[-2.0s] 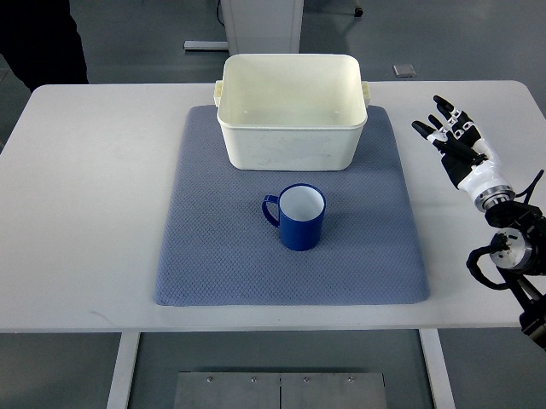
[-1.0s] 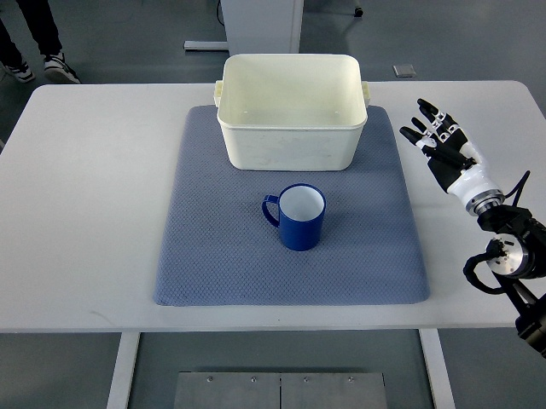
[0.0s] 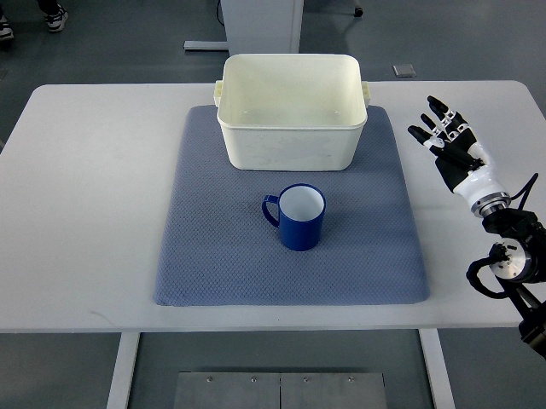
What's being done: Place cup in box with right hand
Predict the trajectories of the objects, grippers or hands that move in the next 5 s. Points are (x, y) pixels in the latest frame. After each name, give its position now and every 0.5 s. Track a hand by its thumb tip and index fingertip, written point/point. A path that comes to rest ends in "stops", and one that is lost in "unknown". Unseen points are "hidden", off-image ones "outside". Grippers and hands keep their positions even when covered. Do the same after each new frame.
black and white robot hand: (431, 147)/(409, 128) (436, 124)/(416, 104) (442, 100)/(423, 79) (435, 99)/(413, 69) (369, 173)/(365, 102) (335, 202)/(338, 135) (315, 216)/(325, 154) (300, 230)/(315, 171) (292, 231)/(308, 173) (282, 234)/(299, 176) (275, 231)/(281, 183)

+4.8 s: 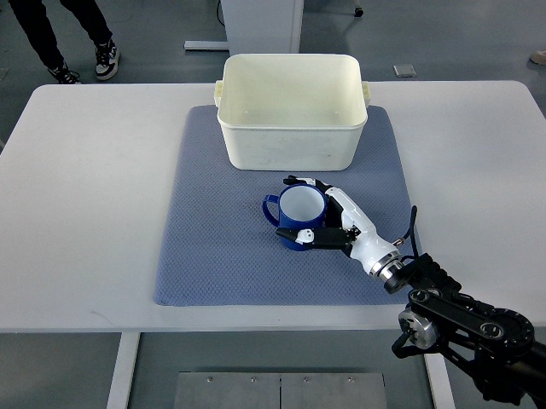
blue mug: (299, 217) (293, 227) (337, 166) (380, 106) (361, 45) (327, 51) (317, 60) (317, 84) (316, 90) (306, 113) (304, 130)
black and white robot hand: (276, 231)/(284, 180) (273, 230)/(277, 188) (316, 170)/(320, 124) (358, 109)/(363, 60) (337, 45)/(348, 0) (299, 49)/(311, 5) (291, 55)/(303, 17) (291, 78)/(305, 43) (290, 83)/(305, 50) (286, 88)/(303, 46) (296, 83)/(313, 33)

